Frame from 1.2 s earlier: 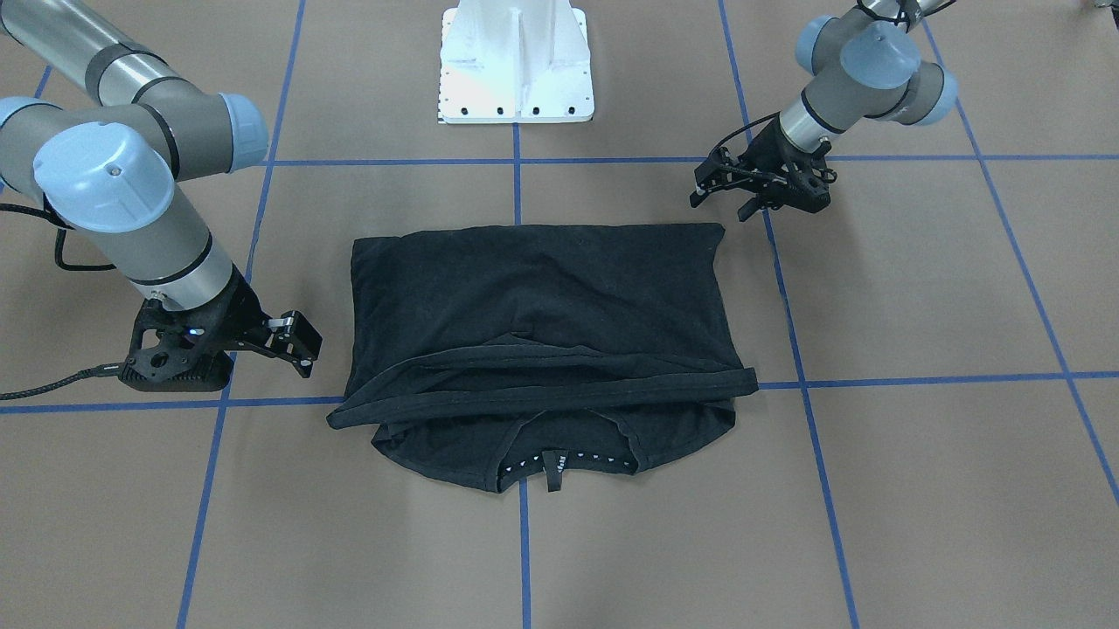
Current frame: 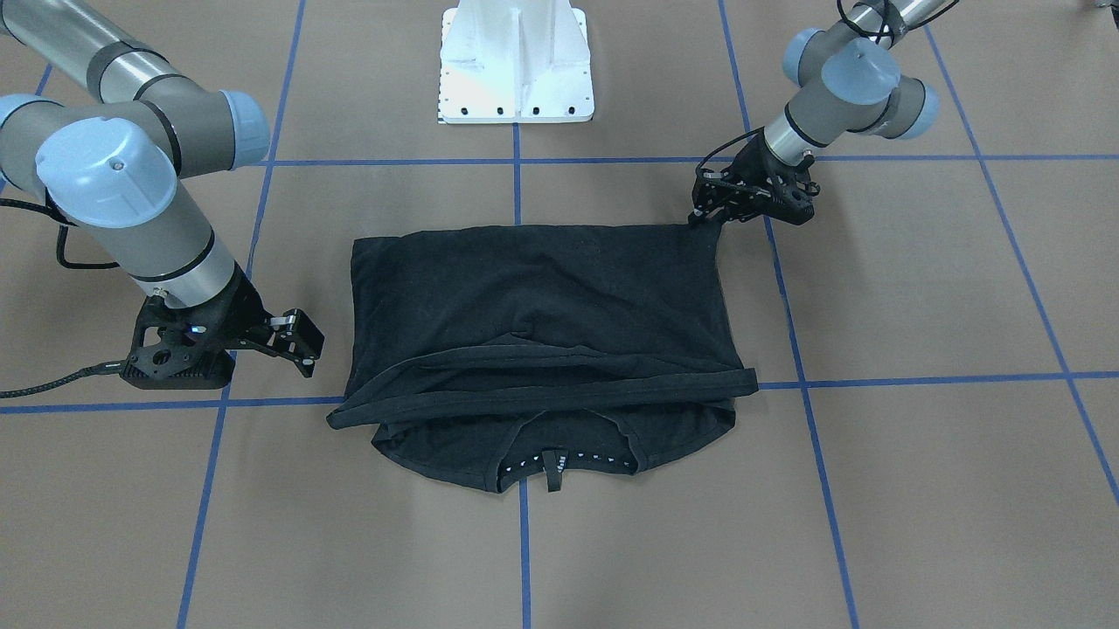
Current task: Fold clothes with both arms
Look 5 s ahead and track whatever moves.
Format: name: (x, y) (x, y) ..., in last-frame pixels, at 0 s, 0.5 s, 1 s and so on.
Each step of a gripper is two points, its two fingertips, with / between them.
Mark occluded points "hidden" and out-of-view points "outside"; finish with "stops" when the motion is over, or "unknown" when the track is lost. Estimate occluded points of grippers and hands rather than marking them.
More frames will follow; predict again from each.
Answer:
black T-shirt: (544, 346) (552, 362) (561, 378) (570, 394) (600, 424) (632, 454) (640, 461) stops
robot's left gripper: (708, 231)/(688, 225) (708, 236)/(706, 236) (740, 269)/(738, 268) (766, 384)/(764, 384) (824, 525)/(821, 524) (877, 582)/(866, 579) (931, 567)/(863, 541) (937, 525)/(863, 497) (933, 518)/(860, 493) stops
robot's right gripper: (309, 371)/(236, 372) (310, 371)/(237, 372) (310, 371)/(238, 372) (310, 371)/(237, 372) (311, 371)/(238, 372) (313, 372)/(240, 373) (353, 385)/(281, 384) (427, 410)/(360, 401) (485, 395)/(427, 378) (501, 377)/(447, 359) (505, 370)/(456, 355)

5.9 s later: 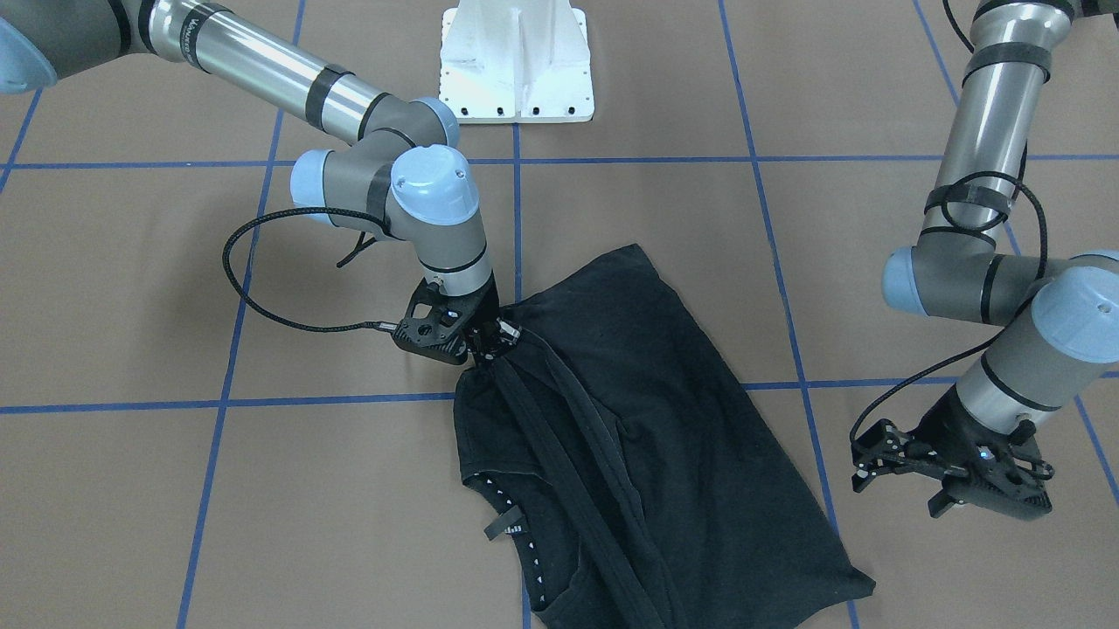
black T-shirt: (640, 461) (602, 407) (576, 368) (573, 362) (572, 358) (572, 358) (572, 358) (572, 358) (572, 358) (559, 346) (547, 334)
robot's left gripper: (928, 511)/(857, 487) (914, 506)/(844, 482) (908, 505)/(838, 480) (905, 505)/(835, 479) (902, 502)/(833, 477) (899, 500)/(830, 475) stops
robot's right gripper: (486, 364)/(483, 363) (492, 281)/(489, 281) (487, 212)/(485, 212) (483, 219)/(465, 216) (518, 219)/(458, 223) (548, 212)/(499, 225) (536, 209)/(509, 217) (518, 219)/(518, 220) (512, 212)/(512, 212) (447, 195)/(447, 195) (452, 191)/(432, 194)

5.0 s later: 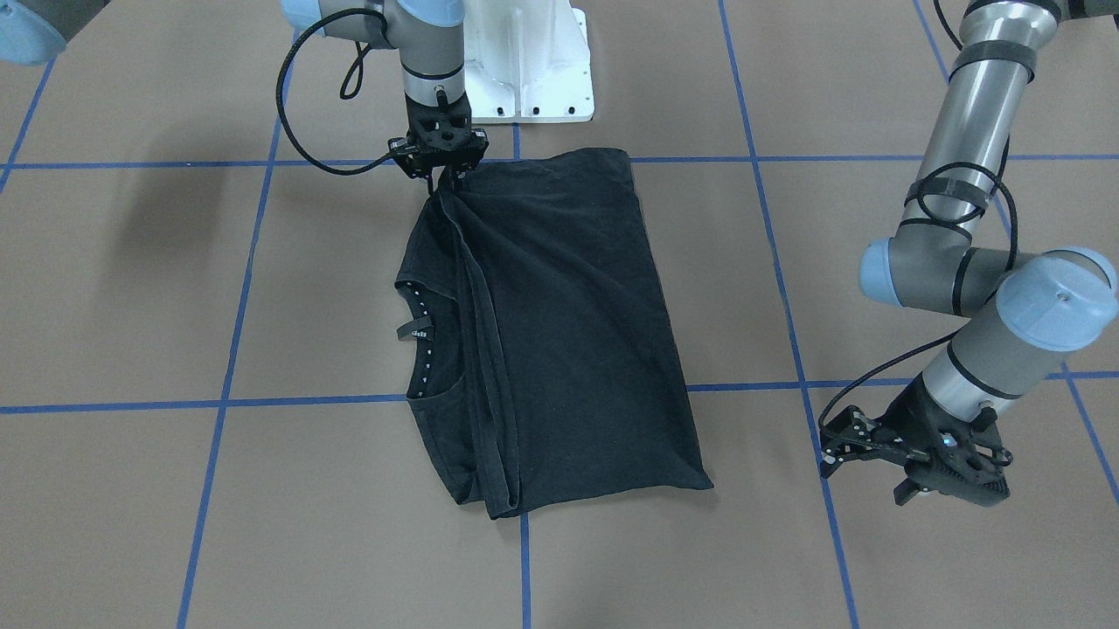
robot's left gripper: (892, 498)/(824, 473) (860, 484)/(794, 462) (773, 390)/(718, 376) (690, 266)/(645, 254) (658, 182)/(623, 174) (649, 176)/(619, 175) (640, 175)/(611, 174) (632, 161)/(600, 157) stops
robot's right gripper: (451, 191)/(434, 193) (459, 208)/(398, 211) (455, 222)/(398, 214) (449, 220)/(400, 205) (439, 210)/(392, 196) stops

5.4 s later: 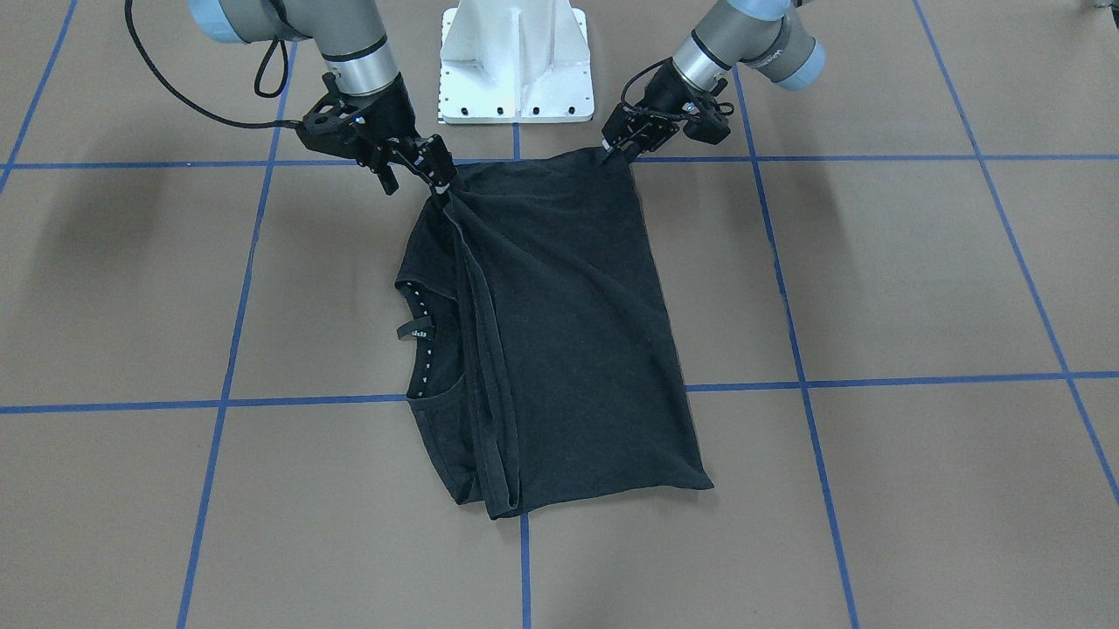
black T-shirt: (547, 334) (547, 334) (547, 334) (547, 334) (547, 334) (547, 334) (547, 334) (547, 333) (546, 319) (542, 295) (521, 216)
robot's left gripper: (621, 167)/(596, 162) (612, 167)/(602, 165) (607, 164)/(606, 164) (605, 163)/(604, 163) (605, 163)/(604, 163) (604, 163)/(603, 162) (604, 162)/(603, 162) (605, 162)/(603, 161) (604, 159)/(603, 159) (609, 120)/(608, 120) (617, 54)/(616, 54)
robot's right gripper: (443, 207)/(396, 195) (444, 204)/(397, 192) (450, 200)/(403, 188) (462, 201)/(416, 189) (464, 209)/(422, 198) (460, 211)/(422, 203) (458, 213)/(423, 205) (449, 212)/(435, 209) (445, 208)/(443, 207) (443, 171)/(441, 170) (423, 89)/(421, 89)

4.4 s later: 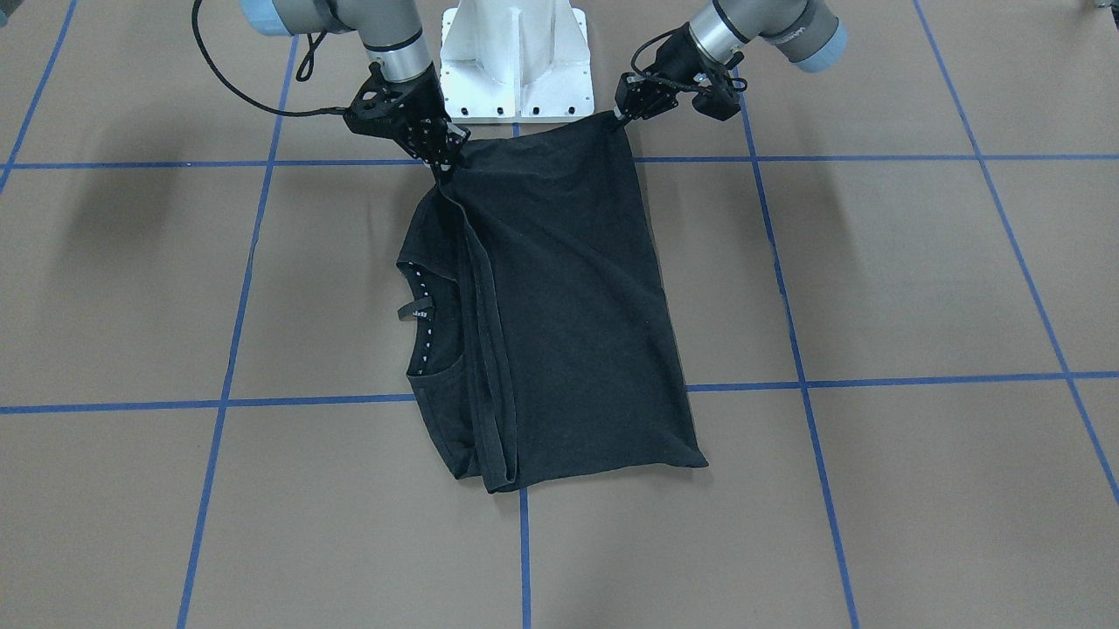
black T-shirt: (546, 308) (523, 224) (523, 238) (526, 264) (526, 282) (525, 299) (525, 317) (526, 330) (525, 335) stops
robot's left gripper: (608, 130)/(607, 129) (617, 58)/(616, 58) (609, 95)/(608, 94) (604, 158)/(602, 157) (618, 229)/(616, 228) (630, 285)/(629, 285) (641, 319)/(639, 319) (649, 341)/(647, 341) (659, 350)/(655, 351) (685, 354)/(653, 354) (720, 352)/(664, 345)
robot's right gripper: (445, 181)/(443, 181) (425, 94)/(422, 94) (436, 122)/(433, 122) (437, 202)/(434, 202) (430, 259)/(427, 258) (434, 301)/(431, 300) (441, 345)/(438, 344) (448, 373)/(445, 372) (438, 389)/(435, 388) (461, 399)/(427, 387) (527, 331)/(464, 315)

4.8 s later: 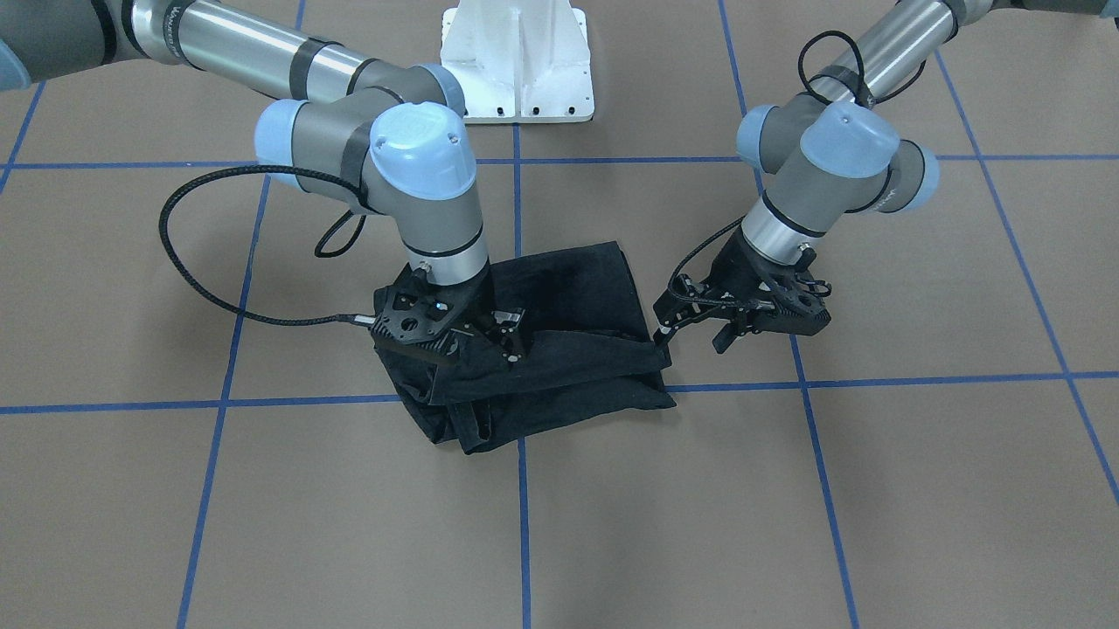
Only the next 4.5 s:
robot's left gripper: (714, 350)/(659, 345) (731, 353)/(675, 344) (734, 352)/(678, 343) (733, 351)/(678, 341) (736, 342)/(681, 331) (740, 329)/(685, 317) (747, 331)/(691, 319) (824, 352)/(760, 335) (997, 347)/(922, 326) (1112, 278)/(1044, 271)
robot's right gripper: (506, 365)/(445, 347) (543, 270)/(509, 264) (520, 282)/(520, 282) (515, 335)/(515, 335) (516, 401)/(516, 401) (493, 459)/(493, 459) (486, 465)/(485, 465) (387, 419)/(324, 417) (189, 354)/(109, 360) (1, 299)/outside

